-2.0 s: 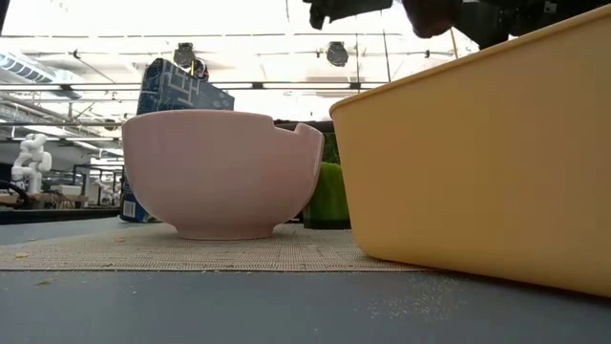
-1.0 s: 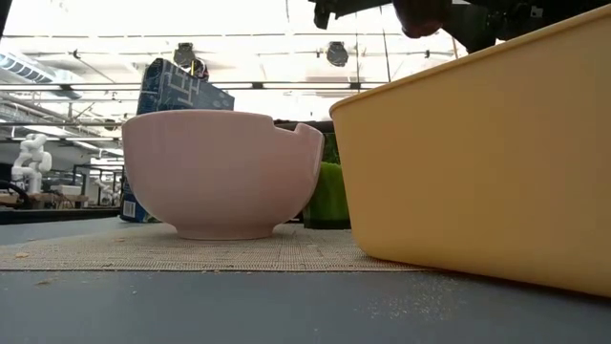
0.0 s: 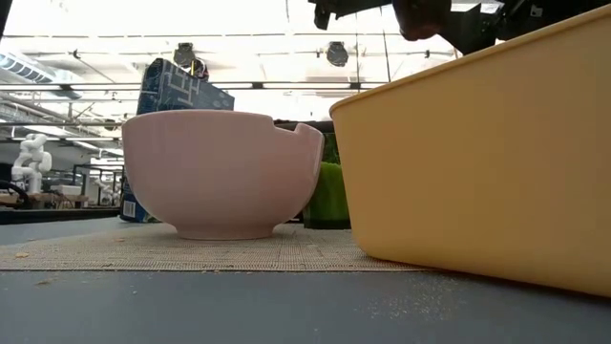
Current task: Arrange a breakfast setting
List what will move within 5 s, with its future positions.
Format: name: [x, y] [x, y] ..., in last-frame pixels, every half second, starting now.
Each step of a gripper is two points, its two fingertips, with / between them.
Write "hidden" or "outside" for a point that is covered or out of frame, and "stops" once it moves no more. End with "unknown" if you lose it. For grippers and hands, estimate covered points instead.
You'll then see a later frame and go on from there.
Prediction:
dark reddish-brown fruit: [421, 11] [421, 12] [421, 13] [421, 13] [421, 14] [420, 16] [419, 17] [420, 19] [421, 20] [430, 34] [442, 53]
robot's left gripper: outside outside outside outside outside outside outside [399, 1]/outside [397, 3]/outside [385, 14]/outside [374, 20]/outside
robot's right gripper: outside/[419, 16] outside/[421, 12] outside/[423, 7] outside outside outside/[410, 0] outside/[412, 21] outside/[409, 21] outside/[409, 20] outside/[424, 20] [433, 61]/[441, 68]

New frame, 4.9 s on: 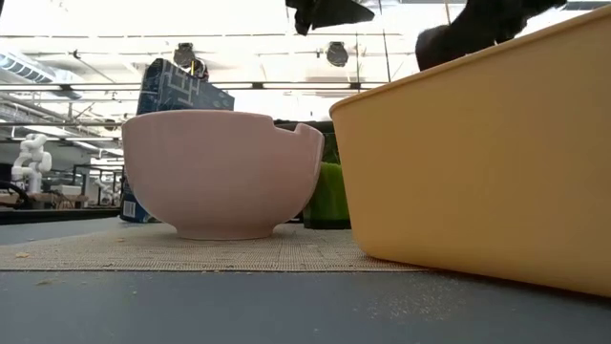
robot's right gripper: [434, 42]/[440, 52] [440, 125]/[453, 124] [447, 170]/[463, 170] [458, 189]/[472, 189] [457, 194]/[468, 195] [465, 204]/[476, 202] [463, 202]/[474, 200] [463, 203]/[475, 201] [461, 203]/[476, 200] [451, 190]/[466, 188] [434, 159]/[449, 164]

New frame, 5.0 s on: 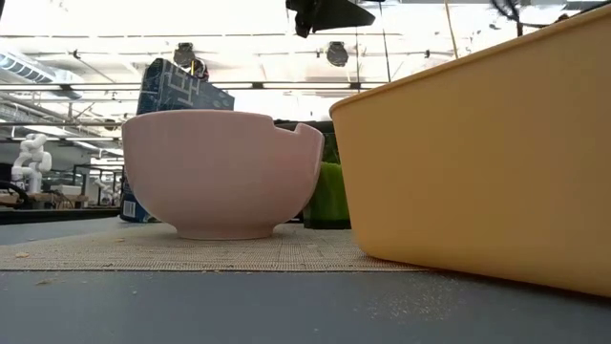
robot's left gripper: [374, 21]/outside outside outside outside [151, 19]/outside [140, 64]/[138, 44] [150, 99]/[158, 84] [154, 94]/[167, 86] [165, 87]/[171, 75] [169, 85]/[155, 70] [160, 80]/[133, 65]
robot's right gripper: [434, 159]/[449, 164] [421, 73]/[430, 98] [444, 16]/[436, 51] [458, 13]/[447, 35] [465, 22]/[461, 29] [474, 36]/[473, 38] [473, 39]/[473, 39] [473, 39]/[473, 39] [473, 39]/[473, 39] [473, 39]/[473, 39] [470, 65]/[470, 65]

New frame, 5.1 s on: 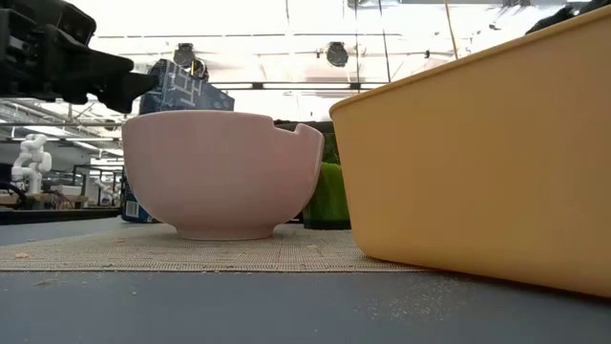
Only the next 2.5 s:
robot's right gripper: [470, 80]/[470, 80] [472, 100]/[472, 100] stops

